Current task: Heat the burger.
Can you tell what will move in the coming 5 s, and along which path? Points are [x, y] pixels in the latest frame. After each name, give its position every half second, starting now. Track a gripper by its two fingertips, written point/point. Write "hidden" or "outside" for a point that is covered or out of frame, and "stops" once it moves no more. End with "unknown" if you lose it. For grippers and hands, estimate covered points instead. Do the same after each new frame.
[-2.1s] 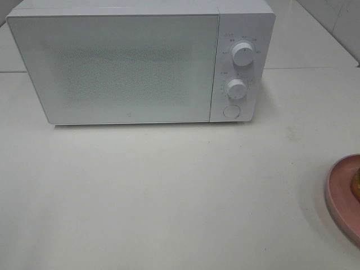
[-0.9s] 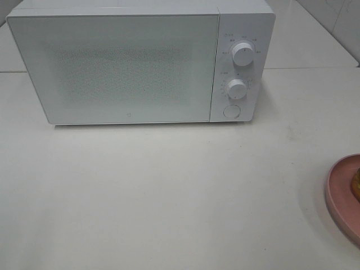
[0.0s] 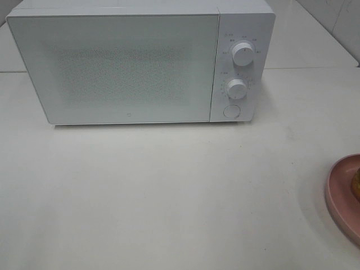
black robot gripper: outside outside [346, 87]/[349, 87] [319, 97]/[322, 97] [292, 107]/[296, 107] [270, 115]/[274, 115] [267, 115]/[270, 116] [263, 115]/[265, 117] [262, 115]/[263, 118] [258, 124]/[258, 127] [252, 122]/[252, 125]

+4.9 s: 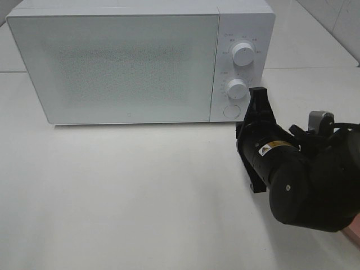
white microwave door: [120, 70] [120, 70] [120, 70] [120, 70] [120, 70] [120, 70] [117, 83] [88, 109] [57, 128] [35, 141] [35, 141]
black robot gripper: [253, 124]/[254, 127] [246, 117]/[246, 120] [238, 113]/[238, 116] [236, 112]/[237, 115] [235, 111]/[236, 114] [233, 110]/[234, 113] [232, 110]/[232, 113] [231, 110]/[232, 113] [232, 110]/[232, 113] [232, 111]/[233, 114] [231, 119]/[232, 121]

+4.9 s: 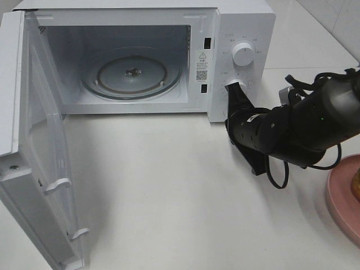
black robot gripper: [232, 118]/[233, 120] [226, 124]/[228, 126] [233, 164]/[239, 165] [285, 173]/[308, 170] [309, 184]/[348, 176] [318, 202]/[358, 191] [313, 216]/[356, 204] [306, 220]/[356, 210] [303, 221]/[352, 211] [310, 219]/[346, 211] [321, 216]/[339, 211]

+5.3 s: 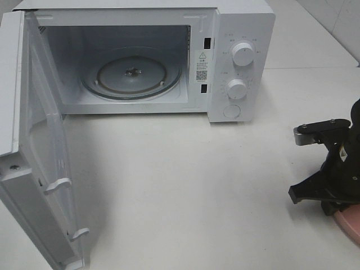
pink plate: [351, 198] [354, 195] [359, 190] hidden hidden [358, 182] [356, 181] [341, 179] [321, 177] [301, 174] [274, 169]
burger: hidden hidden hidden hidden hidden hidden hidden [328, 150] [318, 154] [293, 155] [258, 152]
black robot gripper: [328, 214]/[335, 211] [334, 211]/[341, 209] [345, 204]/[352, 202] [349, 201]/[356, 199] [349, 200]/[356, 197] [348, 196]/[353, 192] [344, 191]/[349, 185] [340, 184]/[343, 177] [331, 179]/[335, 171] [316, 175]/[319, 167] [288, 171]/[291, 162]

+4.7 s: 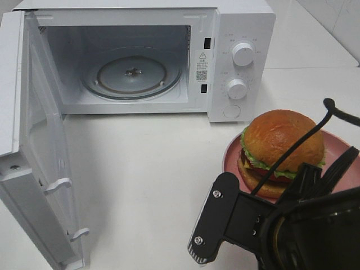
pink plate: [293, 172] [262, 167] [222, 169] [198, 173] [193, 159] [186, 153] [178, 147] [172, 139] [162, 128] [144, 110] [134, 104]
burger: [281, 154] [242, 151] [198, 154] [174, 158] [169, 145] [163, 140] [157, 135] [151, 128] [142, 117] [127, 98] [117, 92]
black robot gripper: [308, 173]/[311, 165] [275, 169]/[277, 160] [241, 168]/[241, 159] [220, 166]/[218, 157] [215, 147]/[213, 138] [213, 137]/[211, 128] [211, 127]/[209, 118] [205, 119]/[203, 111] [192, 109]/[190, 101] [171, 92]/[169, 84] [157, 83]/[155, 75]

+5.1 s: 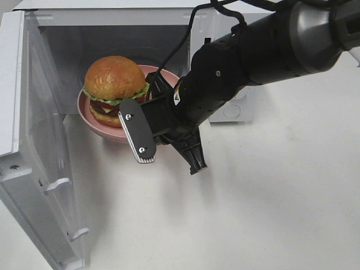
pink plate: [133, 104] [124, 84] [127, 82] [126, 78] [122, 73] [123, 68] [126, 69] [125, 70] stops
burger: [116, 91] [110, 67] [110, 63] [108, 58] [105, 54] [106, 51] [110, 52] [109, 54] stops
black robot gripper: [155, 82]/[152, 74] [145, 61]/[143, 54] [144, 61]/[142, 54] [141, 59]/[139, 52] [136, 55]/[135, 48] [136, 52]/[135, 45] [139, 56]/[138, 44] [135, 72]/[134, 41] [133, 89]/[132, 38] [138, 109]/[141, 36] [146, 117]/[154, 37]

